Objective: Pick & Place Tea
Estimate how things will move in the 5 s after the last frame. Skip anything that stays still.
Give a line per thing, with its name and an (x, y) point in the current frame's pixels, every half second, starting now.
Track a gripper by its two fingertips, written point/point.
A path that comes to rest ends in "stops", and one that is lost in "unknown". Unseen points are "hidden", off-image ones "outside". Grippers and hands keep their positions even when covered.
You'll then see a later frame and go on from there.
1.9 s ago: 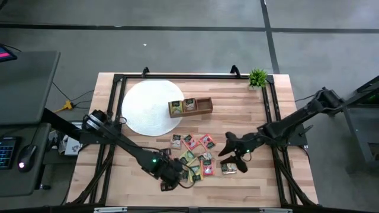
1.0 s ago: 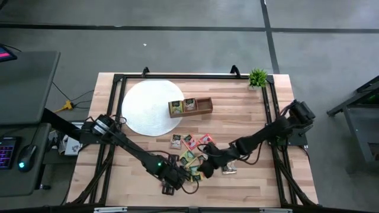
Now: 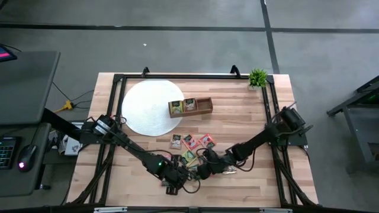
grey tea packet: hidden hidden (192, 173) (192, 173) (195, 163) (205, 140) hidden hidden hidden hidden (191, 104)
robot's left gripper: (180, 175)/(180, 175) (184, 174)/(184, 174) (186, 173)/(186, 173) (183, 172)/(183, 172) (173, 154)/(173, 154) (173, 146)/(173, 147) (184, 149)/(184, 149) (179, 138)/(180, 138) (166, 130)/(166, 130) stops
robot's right gripper: (196, 174)/(199, 172) (194, 173)/(198, 171) (196, 172)/(197, 171) (197, 172)/(197, 172) (198, 168)/(198, 168) (214, 134)/(214, 134) (214, 101)/(214, 101) (202, 96)/(202, 96) (195, 98)/(195, 98) (193, 100)/(193, 100) (194, 102)/(194, 102)

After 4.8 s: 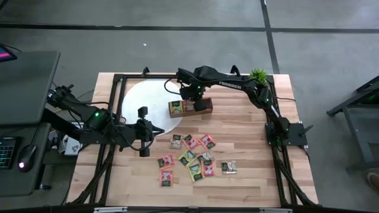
robot's left gripper: (164, 130)/(164, 131) (164, 130)/(164, 131) (163, 131)/(163, 131) (162, 132)/(162, 132) (175, 143)/(175, 144) (191, 149)/(190, 150) (211, 152)/(211, 152) (221, 157)/(221, 157) (229, 160)/(230, 161) (225, 161)/(225, 161) (222, 161)/(222, 161)
robot's right gripper: (193, 100)/(193, 100) (195, 102)/(195, 102) (195, 103)/(194, 99) (204, 98)/(204, 93) (229, 84)/(229, 81) (237, 109)/(237, 109) (230, 143)/(230, 143) (237, 159)/(237, 159) (237, 168)/(237, 168) (235, 171)/(235, 171) (235, 170)/(235, 170)

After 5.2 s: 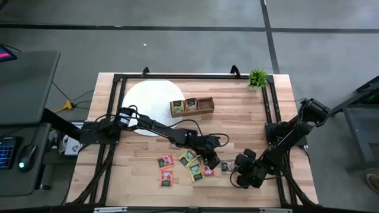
grey tea packet: (228, 167) (225, 165) (223, 163) (223, 162) (223, 160) (223, 159) (222, 159) (209, 139) (200, 123) (194, 109) (191, 102)
robot's left gripper: (219, 161)/(219, 161) (218, 159)/(219, 159) (217, 158)/(217, 158) (215, 158)/(218, 160) (216, 157)/(219, 159) (217, 158)/(217, 158) (217, 157)/(217, 157) (210, 141)/(210, 141) (193, 121)/(193, 121) (188, 106)/(188, 106) (188, 97)/(188, 97)
robot's right gripper: (234, 170)/(234, 170) (230, 167)/(230, 167) (228, 164)/(228, 164) (228, 164)/(228, 164) (223, 162)/(223, 162) (223, 163)/(223, 163) (226, 164)/(227, 161) (234, 153)/(235, 150) (234, 152)/(235, 149) (233, 151)/(234, 148) (233, 150)/(234, 146)

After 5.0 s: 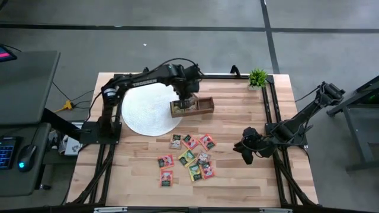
robot's left gripper: (188, 97)/(188, 97) (188, 100)/(188, 100) (188, 100)/(188, 100) (187, 103)/(187, 103) (188, 100)/(187, 104) (185, 95)/(185, 99) (191, 105)/(190, 110) (179, 123)/(178, 128) (164, 132)/(165, 137) (158, 136)/(158, 140) (160, 138)/(160, 142)
robot's right gripper: (233, 150)/(234, 146) (232, 148)/(234, 145) (232, 148)/(233, 145) (232, 148)/(233, 145) (232, 148)/(234, 145) (232, 148)/(234, 145) (230, 149)/(231, 145) (224, 147)/(224, 144) (203, 149)/(203, 148) (181, 146)/(181, 146) (178, 146)/(178, 146)

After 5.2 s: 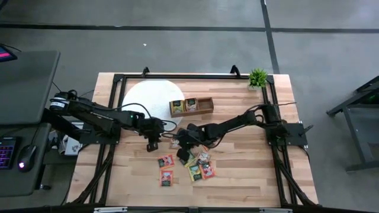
grey tea packet: (176, 141) (176, 142) (175, 142) (176, 145) (176, 148) (176, 148) (177, 147) (179, 140) (183, 124) (186, 116) (189, 109)
robot's left gripper: (160, 137)/(161, 142) (163, 137)/(163, 141) (166, 136)/(167, 140) (171, 142)/(173, 144) (173, 141)/(176, 144) (174, 143)/(174, 143) (174, 142)/(174, 142) (176, 137)/(176, 137) (179, 123)/(179, 123) (185, 105)/(185, 105) (185, 100)/(185, 100)
robot's right gripper: (178, 144)/(178, 144) (179, 146)/(179, 146) (181, 147)/(181, 147) (182, 149)/(182, 149) (182, 153)/(182, 153) (182, 153)/(182, 153) (184, 145)/(184, 145) (202, 127)/(202, 127) (219, 122)/(219, 122) stops

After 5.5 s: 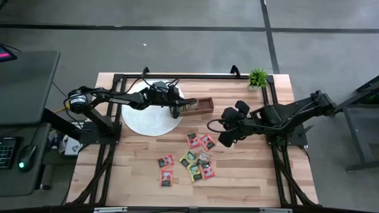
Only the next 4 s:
robot's left gripper: (190, 102)/(190, 102) (190, 103)/(190, 103) (187, 103)/(187, 103) (186, 102)/(186, 102) (186, 102)/(186, 102) (186, 99)/(188, 103) (184, 104)/(186, 109) (176, 134)/(177, 138) (176, 152)/(178, 156)
robot's right gripper: (219, 121)/(219, 121) (219, 122)/(219, 121) (219, 122)/(219, 121) (219, 122)/(219, 121) (219, 122)/(219, 121) (219, 122)/(219, 122) (213, 133)/(213, 133) (201, 150)/(201, 150) (194, 161)/(194, 161)

